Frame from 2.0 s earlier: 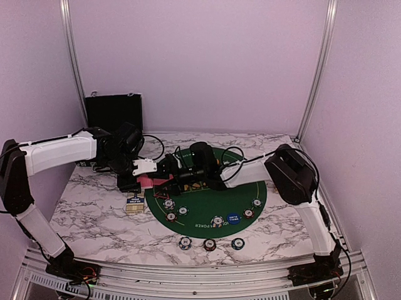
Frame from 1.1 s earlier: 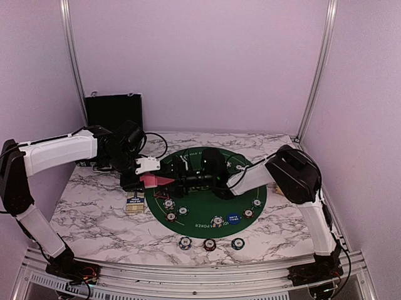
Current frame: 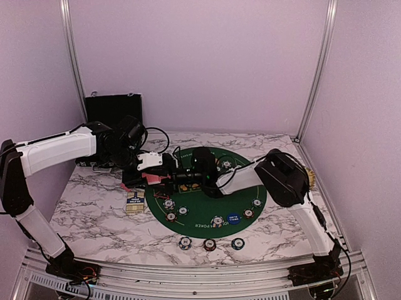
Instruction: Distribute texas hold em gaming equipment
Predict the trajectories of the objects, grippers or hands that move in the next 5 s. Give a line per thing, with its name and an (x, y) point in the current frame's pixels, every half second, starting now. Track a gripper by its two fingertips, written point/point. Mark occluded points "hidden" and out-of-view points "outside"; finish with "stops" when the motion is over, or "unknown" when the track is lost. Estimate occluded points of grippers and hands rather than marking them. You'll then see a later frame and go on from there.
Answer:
red-backed playing card: (152, 176) (152, 176) (152, 178) (153, 179) (155, 179) (157, 179) (167, 175) (197, 157) (209, 150) (211, 150) (212, 153)
robot's right gripper: (146, 172)/(150, 186) (143, 175)/(147, 188) (148, 175)/(152, 185) (155, 174)/(158, 183) (158, 173)/(160, 182) (162, 174)/(163, 179) (172, 174)/(172, 174) (204, 157)/(204, 157) (217, 145)/(217, 145) (215, 148)/(215, 148) (216, 150)/(220, 154)

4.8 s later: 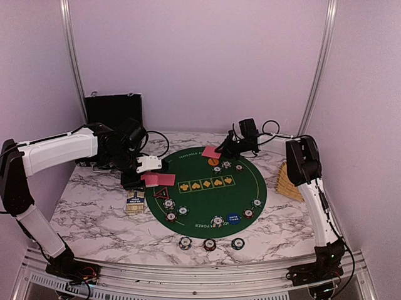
robot's right gripper: (216, 151)/(218, 153) (217, 148)/(224, 154) (221, 139)/(232, 146) (203, 152)/(217, 160) (180, 164)/(193, 173) (166, 174)/(176, 186) (158, 180)/(167, 192) (156, 178)/(164, 191) (152, 174)/(159, 188) (144, 177)/(150, 192) (140, 174)/(145, 188)

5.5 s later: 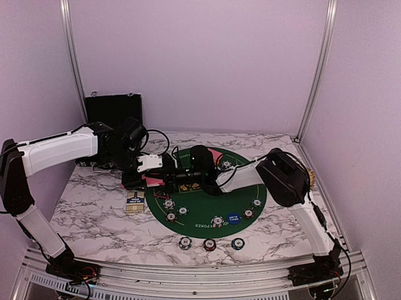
red-backed playing card: (152, 178) (156, 179) (163, 179) (193, 187) (223, 200) (230, 202) stops
robot's right gripper: (148, 175)/(151, 185) (156, 174)/(159, 181) (165, 177)/(165, 178) (194, 183)/(194, 183) (223, 196)/(223, 196) (231, 200)/(231, 200) (229, 197)/(237, 200) (233, 188)/(247, 191) (202, 173)/(214, 182) (169, 179)/(177, 191) (157, 176)/(164, 190)

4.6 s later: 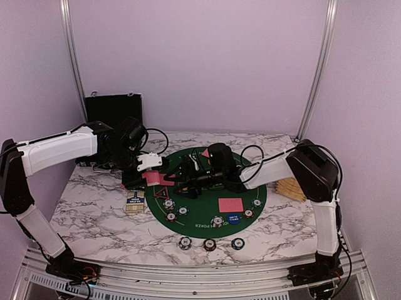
red-backed playing card: (152, 176) (152, 177) (152, 178) (152, 178) (153, 179) (154, 179) (157, 179) (160, 179) (168, 180) (165, 174) (160, 174)
robot's right gripper: (164, 179)/(173, 192) (154, 177)/(161, 191) (145, 179)/(151, 194) (139, 178)/(145, 192) (144, 180)/(149, 191) (150, 178)/(153, 186) (155, 177)/(158, 183) (163, 178)/(164, 180) (172, 178)/(172, 178) (169, 166)/(169, 167) (165, 166)/(166, 167)

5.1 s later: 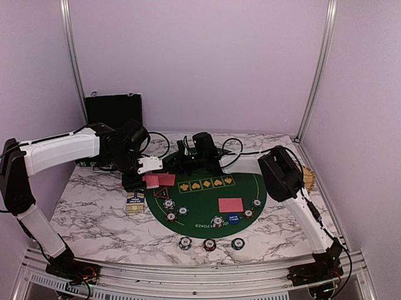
robot's right gripper: (165, 166)/(166, 167) (167, 168)/(170, 170) (171, 169)/(178, 173) (175, 167)/(189, 174) (170, 177)/(180, 187) (159, 178)/(167, 191) (154, 176)/(161, 190) (147, 175)/(153, 189) (142, 174)/(148, 189) (145, 176)/(151, 187) (156, 175)/(160, 182)

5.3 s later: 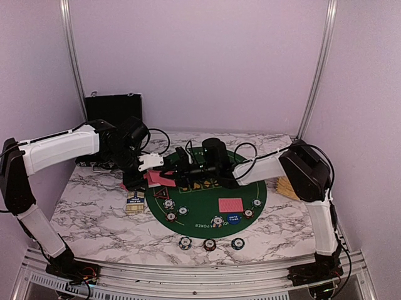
red-backed playing card: (161, 178) (172, 177) (196, 160) (213, 141) (213, 153) stops
robot's right gripper: (162, 175)/(164, 179) (171, 177)/(171, 178) (202, 154)/(202, 154) (216, 138)/(216, 138) (215, 146)/(218, 150) (218, 144)/(228, 150) (217, 136)/(231, 145) (189, 181)/(201, 191) (165, 181)/(174, 194) (156, 178)/(164, 192) (148, 178)/(156, 193)

